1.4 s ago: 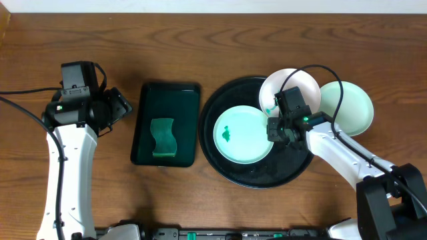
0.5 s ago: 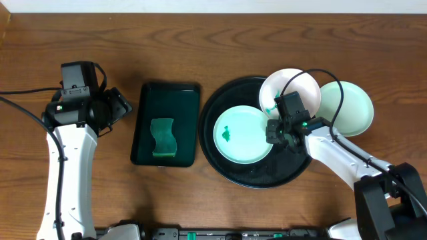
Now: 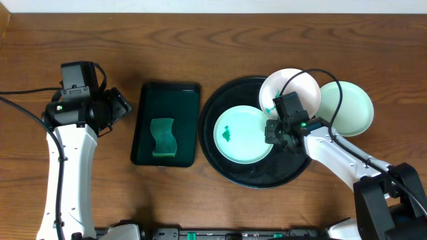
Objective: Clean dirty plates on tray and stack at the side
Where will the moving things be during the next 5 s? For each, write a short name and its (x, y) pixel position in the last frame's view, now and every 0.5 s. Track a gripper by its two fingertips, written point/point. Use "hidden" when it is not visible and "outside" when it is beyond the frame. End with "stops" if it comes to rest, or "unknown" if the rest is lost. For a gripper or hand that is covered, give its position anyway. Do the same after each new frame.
robot's left gripper: (96, 121)/(121, 104) (97, 121)/(121, 104) (97, 121)/(121, 104) (97, 121)/(121, 104) (104, 131)/(134, 112) (146, 131)/(160, 126) (155, 132)/(168, 127) (157, 137)/(171, 133) (158, 137)/(171, 134) (156, 138)/(169, 134) (160, 139)/(169, 137)

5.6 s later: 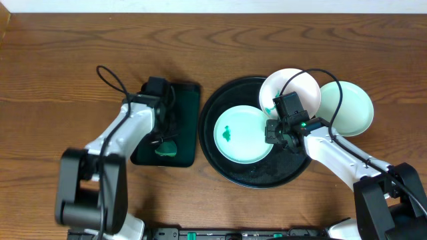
green sponge: (165, 139) (163, 135) (162, 133) (161, 131) (161, 132) (164, 132) (170, 125) (201, 125) (220, 125) (222, 127) (232, 130)
robot's left gripper: (164, 137)/(166, 137) (157, 122)/(159, 121) (157, 126)/(159, 125) (157, 126)/(159, 125) (157, 126)/(159, 126) (164, 129)/(166, 129) (164, 113)/(166, 112) (209, 110)/(210, 110) (220, 120)/(221, 120) (222, 124)/(224, 124) (230, 126)/(231, 125)

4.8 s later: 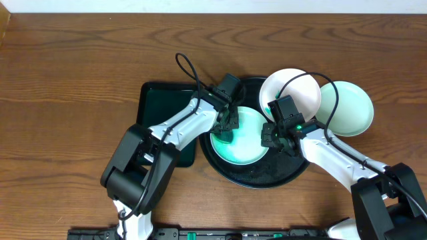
green sponge: (224, 128) (244, 133) (236, 133) (228, 132) (223, 133) (225, 136) (224, 135) (225, 138) (228, 141) (223, 140) (221, 141)
robot's left gripper: (226, 125)/(228, 125) (247, 131)/(248, 131) (233, 128)/(234, 128) (225, 126)/(227, 126) (221, 130)/(223, 130) (226, 134)/(228, 134) (226, 133)/(227, 132) (225, 135)/(226, 135) (227, 139)/(229, 139) (221, 137)/(223, 137) (221, 138)/(222, 138)

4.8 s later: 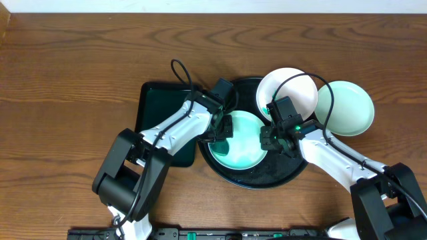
green sponge: (220, 139) (223, 143) (227, 147) (226, 146) (219, 142) (214, 139) (211, 138) (211, 138) (214, 137) (227, 136) (229, 139)
white plate with green smear: (287, 97) (283, 94) (278, 91) (279, 92) (285, 97) stops
robot's left gripper: (219, 137)/(221, 137) (225, 143)/(227, 144) (228, 147)/(230, 147) (226, 144)/(227, 144) (220, 136)/(221, 137) (215, 130)/(216, 130) (212, 134)/(214, 134) (212, 134)/(214, 134) (214, 134)/(216, 134) (230, 130)/(232, 130) (227, 136)/(229, 136)

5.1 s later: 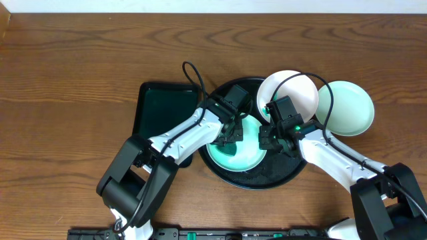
green sponge: (229, 139) (228, 138) (228, 137) (221, 138) (189, 128) (165, 125) (155, 135) (152, 138) stops
robot's left gripper: (229, 137)/(230, 137) (239, 142)/(241, 142) (227, 132)/(229, 132) (233, 138)/(235, 138) (216, 116)/(217, 116) (147, 120)/(148, 120) (148, 133)/(150, 132) (143, 138)/(157, 133) (137, 113)/(160, 105) stops

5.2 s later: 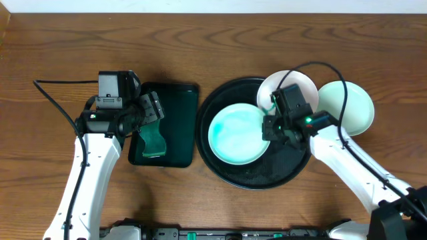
mint green plate: (240, 134) (222, 124) (205, 114) (189, 103) (179, 86) (169, 69) stops
robot's right gripper: (268, 127)/(268, 127) (263, 104)/(263, 104) (242, 102)/(242, 102) (219, 96)/(219, 96) (213, 76)/(213, 76) (197, 60)/(197, 60) (191, 58)/(191, 58) (189, 59)/(189, 59) stops

